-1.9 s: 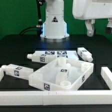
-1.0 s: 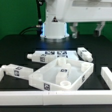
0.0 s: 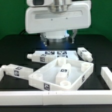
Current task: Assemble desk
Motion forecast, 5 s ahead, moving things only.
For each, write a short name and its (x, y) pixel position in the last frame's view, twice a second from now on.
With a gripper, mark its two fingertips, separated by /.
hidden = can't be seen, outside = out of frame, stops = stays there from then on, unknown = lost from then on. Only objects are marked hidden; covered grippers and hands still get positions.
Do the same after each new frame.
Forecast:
white tabletop: (61, 74) (61, 74) (61, 74) (61, 74) (61, 74) (61, 74) (58, 74) (59, 74) (62, 76) (64, 78) (68, 79)
white table leg: (63, 74) (63, 74) (63, 74) (63, 74) (63, 74) (63, 74) (61, 73) (59, 74) (60, 76) (60, 78) (63, 79)
white table leg: (18, 71) (18, 71) (18, 71) (18, 71) (18, 71) (18, 71) (18, 71) (17, 71) (16, 70) (15, 70) (14, 70)
gripper: (49, 45)/(69, 43) (47, 47)/(67, 45) (37, 55)/(56, 53) (39, 62)/(57, 63) (38, 63)/(54, 65) (35, 68)/(50, 71) (40, 69)/(44, 70) (43, 70)/(44, 70) (46, 69)/(47, 70) (53, 70)/(53, 71) (57, 70)/(57, 71)

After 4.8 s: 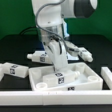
white tabletop: (65, 79) (72, 80) (77, 81) stops
white table leg: (60, 79) (67, 80) (71, 81) (71, 81) (71, 81) (71, 81) (71, 81) (73, 77) (77, 68) (84, 60) (91, 54)
gripper: (56, 70)/(57, 71) (68, 72)/(68, 73) (71, 72)/(71, 73) (72, 66)/(74, 72) (71, 62)/(74, 69) (66, 65)/(70, 74) (70, 75)/(74, 85) (72, 79)/(74, 84) (79, 64)/(82, 67) (81, 63)/(85, 66) (91, 53)/(99, 54)

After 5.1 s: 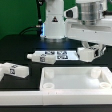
white table leg: (92, 53) (105, 52) (104, 54) (102, 55) (100, 57) stops
gripper: (91, 53)/(98, 55) (101, 53)/(109, 54) (100, 55)/(108, 55) (100, 56)/(107, 57) (98, 57)/(105, 58) (95, 56)/(110, 57) (96, 51)/outside (89, 49)/(108, 50) (88, 52)/(106, 54) (86, 54)/(104, 55) (92, 53)/(110, 56)

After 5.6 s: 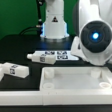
white table leg: (100, 58) (98, 53) (96, 48) (94, 45) (97, 38) (99, 43) (103, 52) (104, 53) (106, 57) (107, 60) (110, 64)
gripper: (92, 57)/(108, 61) (94, 59)/(109, 63) (97, 55)/(105, 56) (88, 45)/(96, 46) (90, 34)/(100, 35) (94, 37)/(104, 36) (100, 37)/(111, 35) (102, 36)/outside (104, 38)/outside (102, 44)/outside (108, 48)/outside

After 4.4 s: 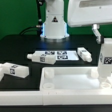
white table leg: (107, 59) (110, 64) (110, 65) (109, 65) (109, 65) (108, 65) (108, 66) stops
gripper: (103, 43)/outside (107, 47)/outside (109, 48)/outside (107, 47)/outside (107, 47)/outside (106, 47)/outside (107, 50)/outside (103, 51)/outside (101, 51)/outside (94, 54)/outside (96, 55)/outside

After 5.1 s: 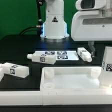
gripper: (98, 56)/outside (104, 56)/outside (104, 56)/outside (107, 56)/(111, 59) (103, 55)/outside (100, 58)/outside (104, 58)/outside (106, 57)/outside (106, 57)/outside (98, 58)/outside (99, 57)/outside

